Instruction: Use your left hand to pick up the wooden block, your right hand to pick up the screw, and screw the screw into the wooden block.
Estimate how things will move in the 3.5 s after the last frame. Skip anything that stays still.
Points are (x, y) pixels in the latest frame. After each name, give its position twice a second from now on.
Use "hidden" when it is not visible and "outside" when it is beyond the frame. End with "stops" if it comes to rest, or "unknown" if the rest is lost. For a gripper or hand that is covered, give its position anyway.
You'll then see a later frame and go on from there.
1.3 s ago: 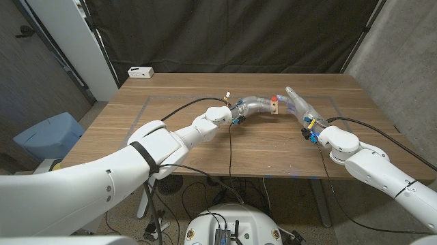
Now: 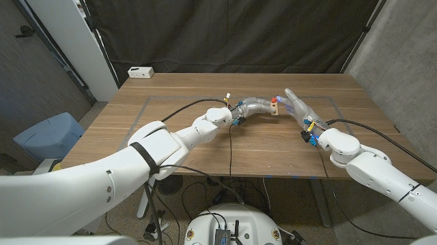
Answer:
robot's right hand: (280, 93) (278, 94) (276, 95) (276, 95) (280, 92) (283, 90) (286, 88) (286, 87)

